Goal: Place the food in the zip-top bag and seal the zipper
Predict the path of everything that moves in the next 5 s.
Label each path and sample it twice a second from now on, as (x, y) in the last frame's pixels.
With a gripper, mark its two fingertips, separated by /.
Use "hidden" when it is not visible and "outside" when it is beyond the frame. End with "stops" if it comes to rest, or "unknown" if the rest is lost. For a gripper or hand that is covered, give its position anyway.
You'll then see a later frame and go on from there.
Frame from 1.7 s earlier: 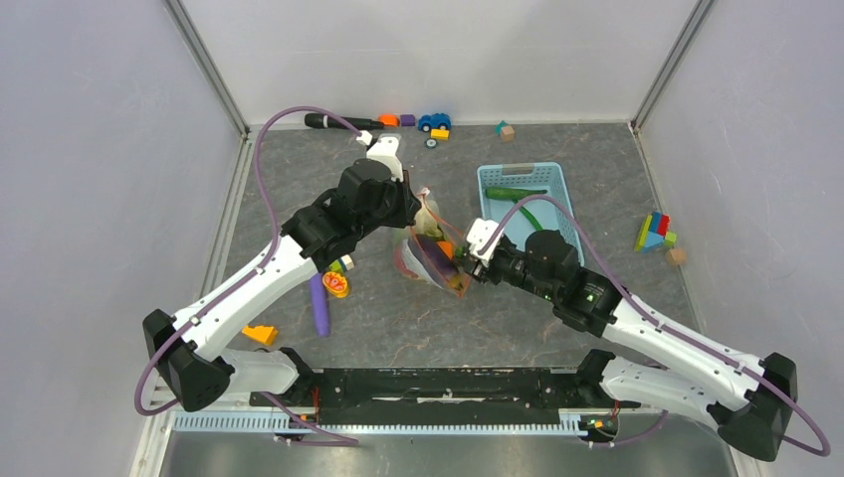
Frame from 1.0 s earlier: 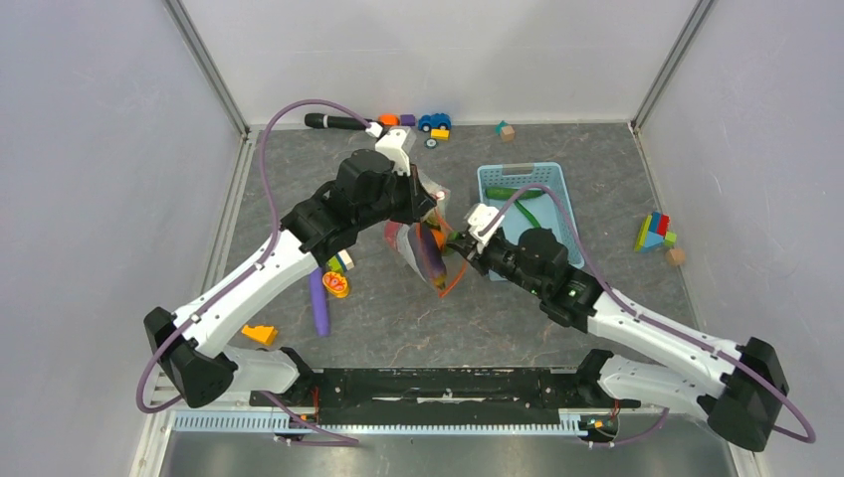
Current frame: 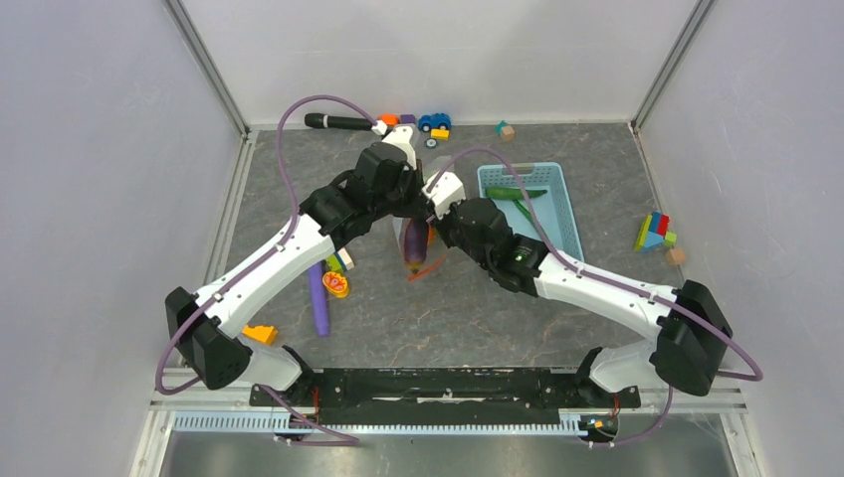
clear zip-top bag with toy food: (421, 231) (429, 234) (421, 238) (421, 238) (439, 241) (441, 239) (437, 236) (432, 233) (427, 229) stops
robot's left gripper: (433, 200)/(433, 200) (429, 206)/(429, 206) (425, 208)/(425, 208) (423, 208)/(423, 208) (425, 196)/(425, 196) (422, 194)/(422, 194) (420, 193)/(420, 193) (389, 188)/(420, 182) (375, 180)/(408, 181) (406, 196)/(425, 196) (407, 194)/(414, 193)
robot's right gripper: (436, 210)/(438, 209) (451, 197)/(453, 196) (429, 222)/(430, 220) (427, 213)/(430, 209) (427, 225)/(451, 194) (457, 204)/(489, 180) (464, 225)/(477, 217) (451, 207)/(451, 207) stops

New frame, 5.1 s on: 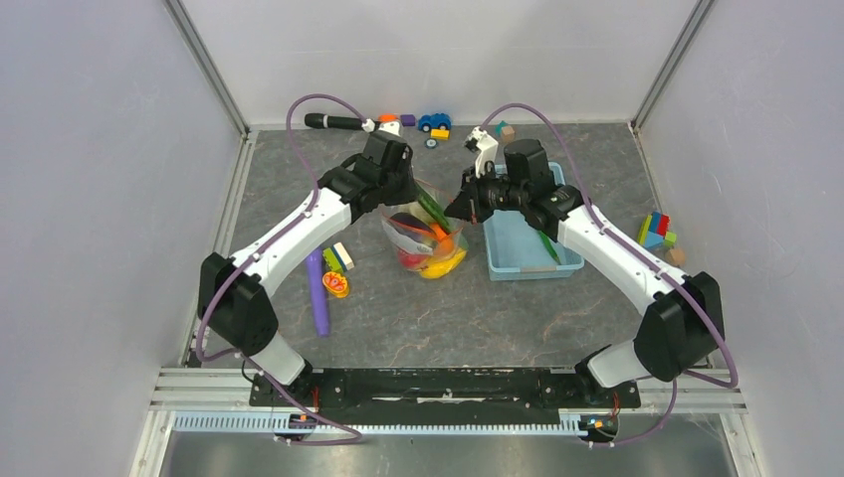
long thin green chili pepper: (538, 229) (538, 229) (538, 229) (538, 229) (538, 229) (538, 229) (538, 229) (535, 231) (530, 233) (527, 218) (513, 198)
green toy cucumber: hidden hidden hidden hidden hidden (514, 194) (514, 194) (511, 200) (511, 213) (520, 211) (522, 212)
robot's left gripper: (409, 193)/(416, 192) (410, 199)/(434, 197) (373, 185)/(409, 182) (390, 195)/(396, 195) (393, 196)/(393, 196) stops
robot's right gripper: (446, 211)/(446, 211) (446, 210)/(446, 210) (448, 211)/(448, 211) (445, 215)/(454, 208) (478, 182)/(502, 163) (516, 190)/(542, 173) (522, 221)/(541, 208) (522, 230)/(530, 224) (524, 231)/(524, 231) (524, 212)/(524, 212) (517, 196)/(517, 196)

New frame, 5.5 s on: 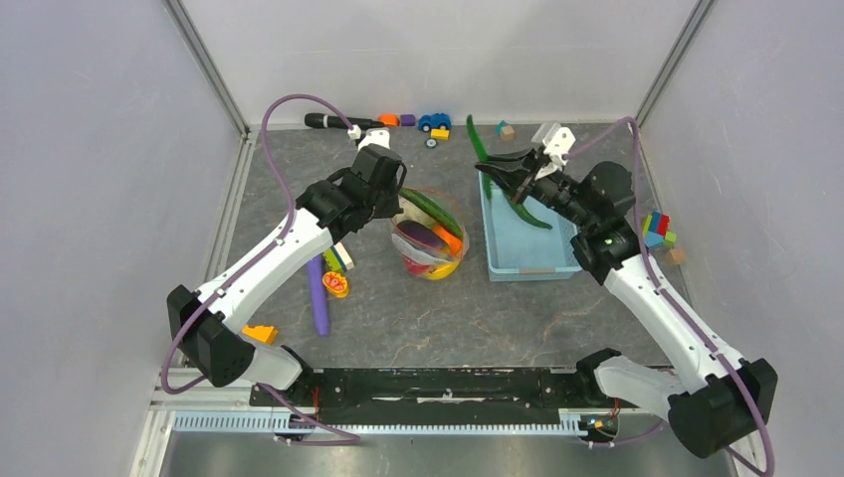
long thin green chili pepper: (481, 156) (434, 184) (439, 196) (434, 210) (435, 211) (435, 213) (434, 214) (437, 220) (439, 225) (441, 226) (435, 218)
robot's right gripper: (481, 158)/(481, 158) (431, 181)/(431, 181) (438, 197)/(439, 196) (437, 202)/(446, 188) (414, 197)/(422, 181) (404, 198)/(411, 183) (404, 191)/(405, 188) (415, 200)/(416, 197) (417, 204)/(418, 202) (420, 209)/(422, 205) (421, 210)/(422, 208)

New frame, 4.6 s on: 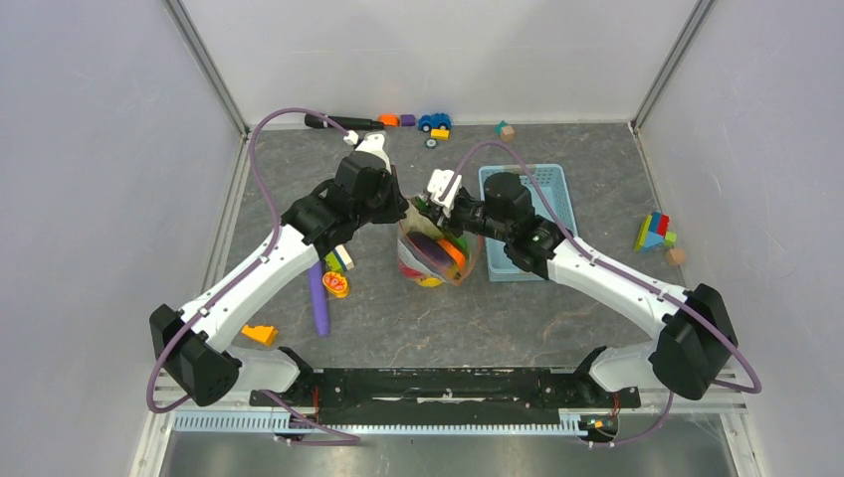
robot's right gripper: (421, 209)/(422, 205) (420, 212)/(422, 208) (417, 212)/(423, 201) (413, 210)/(415, 207) (420, 221)/(421, 217) (421, 215)/(423, 211) (417, 207)/(432, 188) (422, 189)/(451, 157) (490, 151)/(526, 131) (516, 199)/(542, 187) (509, 206)/(528, 193)

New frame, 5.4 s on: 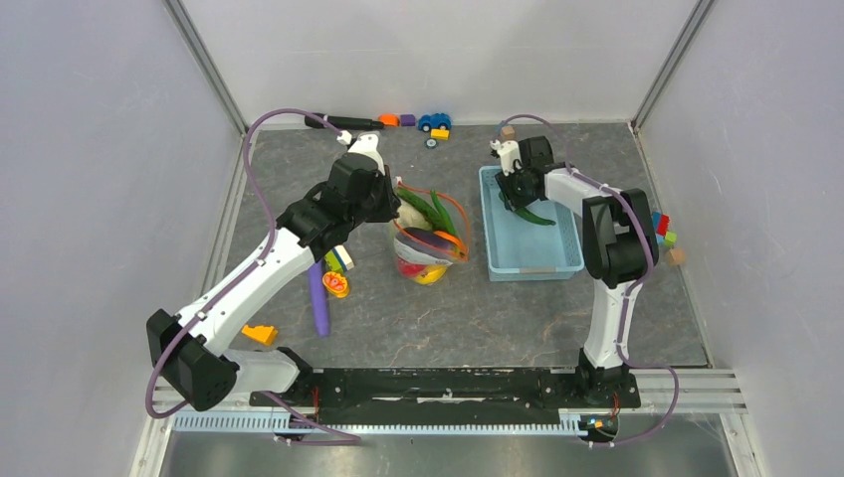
green toy cucumber: (526, 211) (512, 201) (467, 197) (443, 201) (447, 210) (439, 213) (423, 218) stops
robot's right gripper: (508, 206)/(516, 201) (501, 170)/(509, 165) (437, 182)/(441, 173) (435, 199)/(439, 192) (438, 207)/(445, 202) (435, 206)/(442, 202) (408, 218)/(416, 212) (409, 217)/(417, 211) (406, 225)/(419, 212) (402, 216)/(422, 192) (435, 197)/(452, 178)

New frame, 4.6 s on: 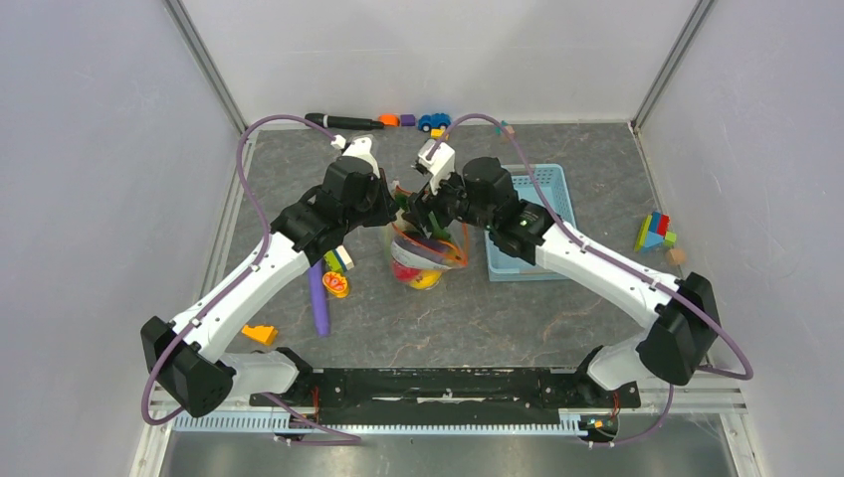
green toy cucumber: (425, 219) (425, 219) (423, 218) (419, 210) stops
robot's left gripper: (398, 206)/(398, 206) (399, 205)/(399, 205) (400, 206)/(400, 206) (403, 219)/(404, 219) (402, 220)/(428, 211) (344, 204)/(383, 211) (344, 205)/(372, 219) (363, 202)/(378, 215) (374, 205)/(379, 212) stops
robot's right gripper: (405, 212)/(424, 188) (435, 201)/(450, 184) (436, 204)/(436, 204) (413, 181)/(413, 181) (399, 185)/(399, 185) (400, 188)/(400, 188) (403, 193)/(403, 193) (403, 193)/(403, 193) (403, 192)/(403, 192) (405, 200)/(407, 193) (400, 197)/(405, 170)

